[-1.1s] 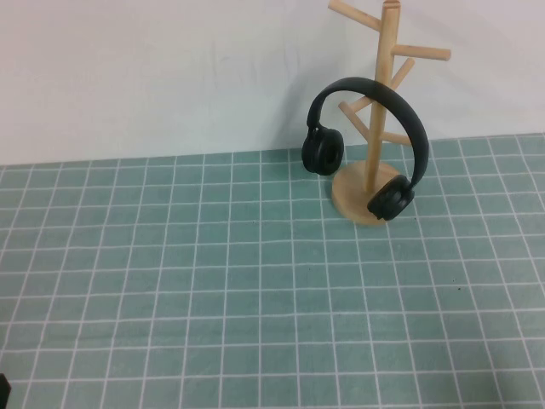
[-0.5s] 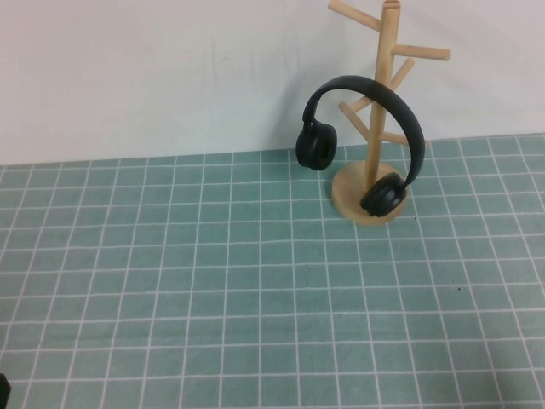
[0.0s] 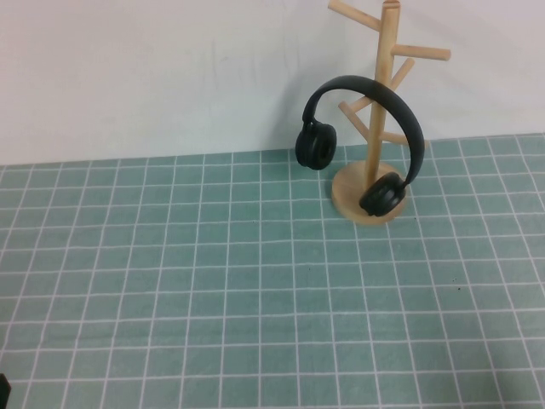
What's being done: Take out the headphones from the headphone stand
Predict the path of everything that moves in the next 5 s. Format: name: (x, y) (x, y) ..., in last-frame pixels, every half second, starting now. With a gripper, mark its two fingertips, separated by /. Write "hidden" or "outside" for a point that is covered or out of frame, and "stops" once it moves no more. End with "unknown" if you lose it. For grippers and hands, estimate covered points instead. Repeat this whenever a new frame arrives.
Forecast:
black headphones: (359, 144) (361, 144) (363, 145) (362, 145) (363, 146) (363, 145) (363, 145) (359, 142) (358, 147) (352, 162) (347, 162)
robot's right gripper: outside outside outside outside (520, 244)/(521, 244) (383, 156)/(425, 131) (384, 147)/(426, 119) (384, 135)/(421, 108) (395, 122)/(408, 112) (406, 117)/(413, 112) (410, 111)/(419, 105)

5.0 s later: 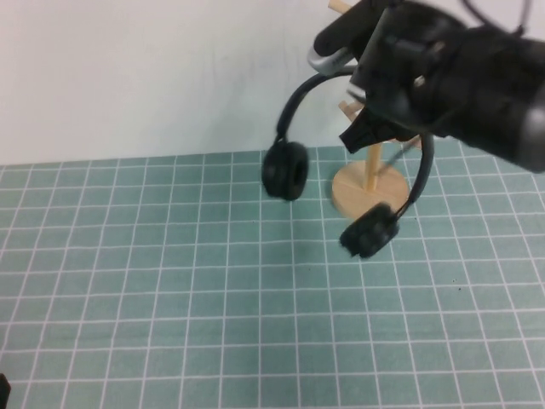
black headphones: (347, 162) (291, 265) (278, 318) (280, 324) stops
robot's right gripper: (410, 111)/(419, 105) (355, 231)/(364, 225) (336, 284)/(344, 280) (325, 270)/(355, 255) (458, 265)/(459, 265) outside outside outside outside outside outside

